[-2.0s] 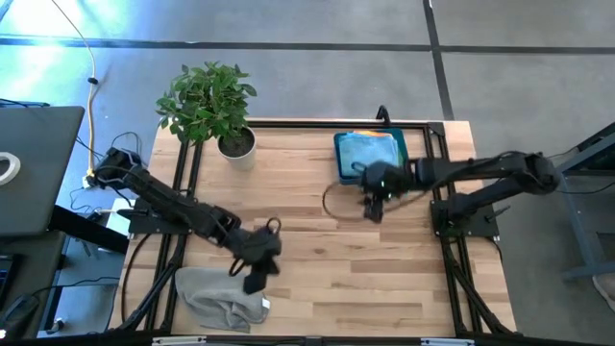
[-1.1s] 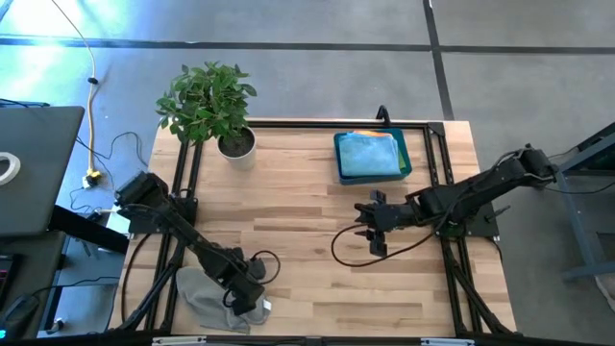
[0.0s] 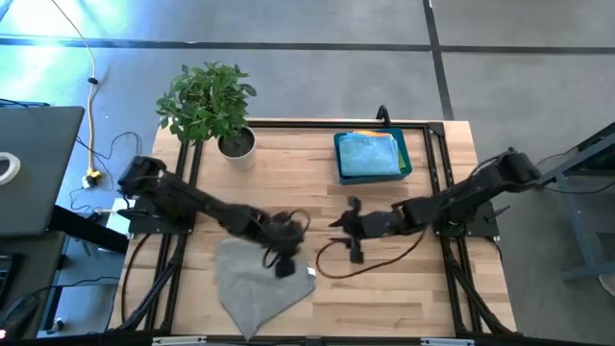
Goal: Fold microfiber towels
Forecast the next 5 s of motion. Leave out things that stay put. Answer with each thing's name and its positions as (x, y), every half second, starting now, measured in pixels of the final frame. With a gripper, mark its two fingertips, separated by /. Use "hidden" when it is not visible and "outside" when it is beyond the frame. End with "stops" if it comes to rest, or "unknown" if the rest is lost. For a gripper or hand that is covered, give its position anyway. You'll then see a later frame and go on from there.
gray microfiber towel: (260, 283) (260, 283) (262, 282) (294, 256) (310, 240) stops
robot's left gripper: (301, 250)/(301, 252) (242, 289)/(243, 291) (247, 277)/(248, 279) (280, 252)/(280, 254) (298, 229)/(298, 231) (297, 264)/(297, 267) (293, 273)/(293, 283) (290, 273)/(290, 283) (288, 275)/(288, 275) stops
robot's right gripper: (329, 238)/(330, 226) (302, 264)/(300, 252) (300, 265)/(298, 254) (321, 252)/(320, 242) (355, 228)/(354, 218) (356, 245)/(354, 235) (359, 263)/(355, 254) (359, 266)/(356, 255) (359, 260)/(359, 259) (359, 261)/(359, 260) (362, 272)/(360, 264)

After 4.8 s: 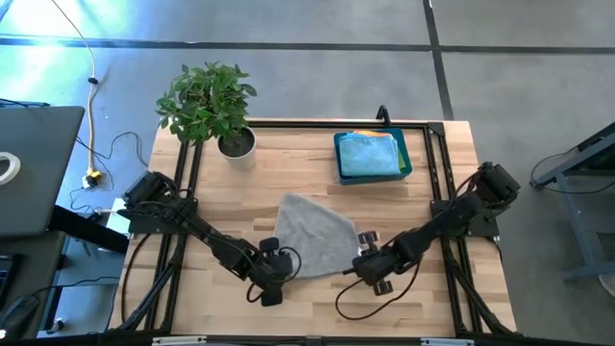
gray microfiber towel: (313, 238) (313, 238) (312, 241) (313, 251) (321, 256) (329, 260) (335, 257) (334, 221) (331, 191) (322, 235) (324, 267)
robot's left gripper: (286, 275)/(286, 275) (286, 275)/(286, 275) (285, 277)/(285, 277) (286, 288)/(286, 288) (283, 271)/(283, 271) (290, 275)/(290, 275) (291, 265)/(291, 265) (297, 202)/(297, 202) (296, 204)/(296, 204) (297, 265)/(297, 265) (295, 310)/(295, 310)
robot's right gripper: (362, 268)/(361, 265) (358, 270)/(355, 259) (358, 267)/(357, 264) (358, 269)/(358, 269) (362, 258)/(362, 258) (373, 267)/(373, 267) (377, 258)/(377, 258) (378, 197)/(378, 197) (378, 192)/(378, 192) (377, 255)/(377, 255) (378, 290)/(378, 290)

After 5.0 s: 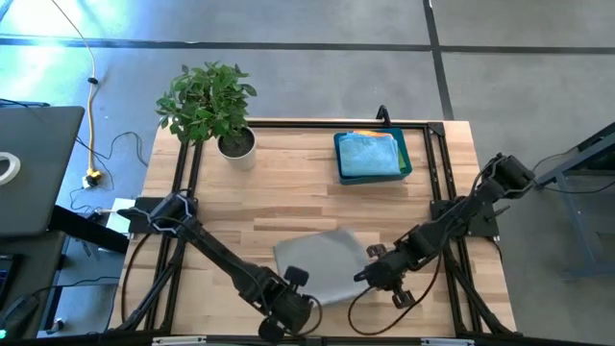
gray microfiber towel: (324, 267) (324, 262) (325, 257) (325, 256) (325, 255) (325, 253) (327, 256) (328, 259) (328, 259) (331, 258) (347, 247)
robot's left gripper: (295, 310)/(295, 310) (286, 270)/(286, 270) (285, 254)/(285, 254) (281, 245)/(280, 250) (276, 258)/(275, 264) (282, 258)/(282, 264) (285, 271)/(286, 277) (289, 273)/(290, 279) (291, 273)/(292, 279) (295, 272)/(296, 278) (302, 272)/(302, 279)
robot's right gripper: (378, 290)/(378, 290) (361, 248)/(361, 248) (354, 231)/(354, 231) (354, 228)/(353, 222) (358, 248)/(358, 241) (368, 253)/(371, 246) (373, 239)/(376, 233) (362, 243)/(367, 234) (355, 246)/(360, 239) (360, 242)/(361, 241) (386, 220)/(386, 220)

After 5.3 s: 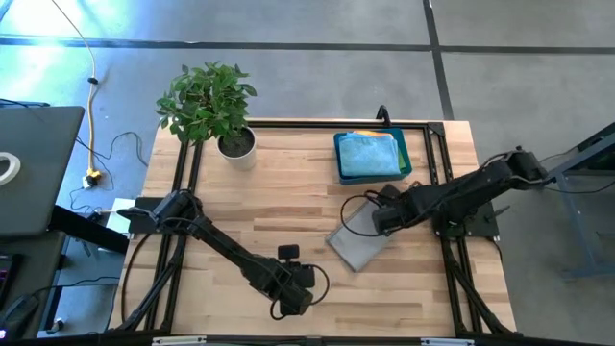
gray microfiber towel: (361, 236) (349, 242) (346, 248) (346, 250) (345, 250) (345, 250) (345, 250) (345, 247) (348, 238) (357, 205) (366, 172)
robot's left gripper: (301, 274)/(301, 280) (291, 284)/(291, 290) (284, 284)/(284, 290) (283, 286)/(283, 293) (281, 289)/(281, 296) (281, 290)/(281, 297) (282, 287)/(283, 293) (285, 282)/(286, 289) (285, 282)/(285, 288) (284, 282)/(285, 289) (284, 270)/(285, 276)
robot's right gripper: (394, 207)/(394, 207) (364, 228)/(364, 228) (350, 248)/(350, 248) (340, 265)/(343, 260) (355, 244)/(357, 235) (359, 233)/(362, 226) (355, 237)/(360, 227) (350, 238)/(354, 228) (351, 232)/(351, 231) (364, 192)/(364, 192) (365, 156)/(365, 156)

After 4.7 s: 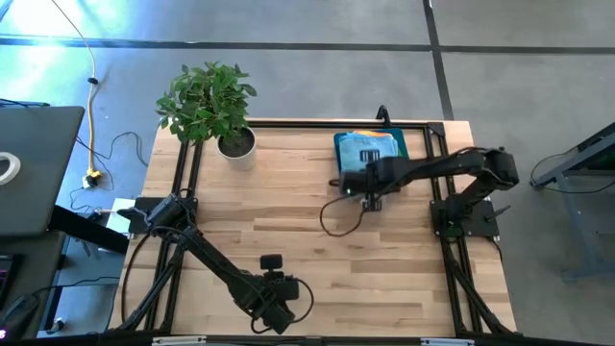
gray microfiber towel: (362, 187) (369, 161) (366, 154) stops
robot's left gripper: (283, 281)/(284, 288) (284, 264)/(284, 271) (287, 255)/(288, 261) (285, 240)/(287, 246) (252, 217)/(254, 224) (240, 206)/(242, 212) (247, 211)/(248, 217) (252, 216)/(253, 222) (252, 211)/(252, 215) (257, 216)/(256, 218) (246, 224)/(246, 225)
robot's right gripper: (364, 180)/(364, 179) (369, 146)/(369, 146) (368, 134)/(369, 132) (376, 147)/(380, 136) (375, 177)/(379, 166) (379, 189)/(381, 178) (375, 193)/(377, 182) (376, 209)/(375, 198) stops

